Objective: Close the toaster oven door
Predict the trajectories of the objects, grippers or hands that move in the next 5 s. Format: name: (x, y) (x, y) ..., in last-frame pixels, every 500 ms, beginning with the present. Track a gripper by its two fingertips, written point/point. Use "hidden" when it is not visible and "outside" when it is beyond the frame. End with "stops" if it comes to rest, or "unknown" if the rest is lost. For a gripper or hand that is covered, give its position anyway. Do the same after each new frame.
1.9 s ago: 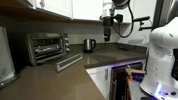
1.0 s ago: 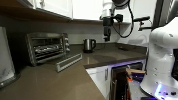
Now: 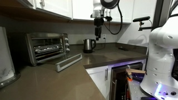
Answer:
gripper: (99, 38)/(97, 40) (91, 38)/(89, 40) (86, 39)/(84, 41) (84, 41)/(83, 42) (82, 44)/(80, 46) (81, 52)/(78, 54) (79, 55)/(74, 58) (78, 58)/(73, 60) (76, 58)/(71, 60) (76, 59)/(70, 61) (76, 57)/(71, 60)

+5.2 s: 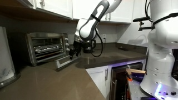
gripper: (77, 56)/(71, 59) (77, 53)/(71, 56) (77, 49)/(71, 52) (78, 43)/(73, 46) (79, 40)/(73, 43) (77, 47)/(71, 49) (77, 53)/(70, 54) (79, 55)/(73, 56) (79, 56)/(73, 57) (81, 57)/(76, 59) (80, 56)/(74, 58)

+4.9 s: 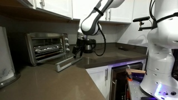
glass toaster oven door with silver handle: (61, 59) (61, 59) (61, 59) (61, 59) (61, 59) (60, 59) (60, 57) (60, 55) (59, 54) (59, 53) (58, 51)
gripper: (81, 56)/(75, 58) (79, 56)/(73, 58) (78, 58)/(72, 60) (78, 58)/(72, 61) (78, 57)/(72, 60) (78, 55)/(72, 59) (78, 53)/(72, 57) (78, 50)/(71, 53) (79, 48)/(72, 51) (78, 47)/(72, 50) (76, 43)/(70, 46)

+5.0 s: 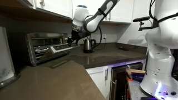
glass toaster oven door with silver handle: (58, 51) (57, 50) (59, 53) (60, 58) (61, 59) (61, 59) (61, 59) (61, 59) (61, 59) (61, 59) (60, 55)
gripper: (76, 43)/(70, 46) (75, 39)/(68, 42) (74, 35)/(68, 38) (74, 36)/(67, 39) (74, 46)/(67, 48) (75, 56)/(68, 58) (76, 55)/(69, 56) (77, 58)/(71, 59) (77, 59)/(71, 61) (77, 58)/(71, 61) (75, 52)/(70, 55)

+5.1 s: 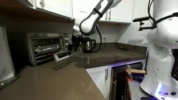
glass toaster oven door with silver handle: (60, 55) (59, 53) (58, 52) (57, 51) (56, 50) (56, 49) (55, 49) (55, 48) stops
gripper: (75, 51)/(70, 54) (75, 47)/(69, 49) (75, 46)/(70, 48) (74, 44)/(68, 46) (72, 42)/(66, 44) (72, 42)/(66, 43) (71, 41)/(65, 42) (70, 39)/(64, 41) (70, 37)/(64, 40) (68, 34)/(62, 36) (67, 33)/(62, 36)

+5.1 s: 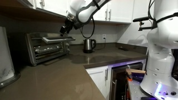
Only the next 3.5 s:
glass toaster oven door with silver handle: (54, 48) (54, 48) (54, 48) (54, 48) (54, 48) (54, 48) (52, 47) (50, 47)
gripper: (67, 33)/(62, 36) (69, 34)/(63, 36) (69, 39)/(63, 40) (72, 43)/(66, 43) (74, 44)/(68, 45) (72, 43)/(66, 43) (70, 40)/(64, 42) (69, 37)/(64, 39)

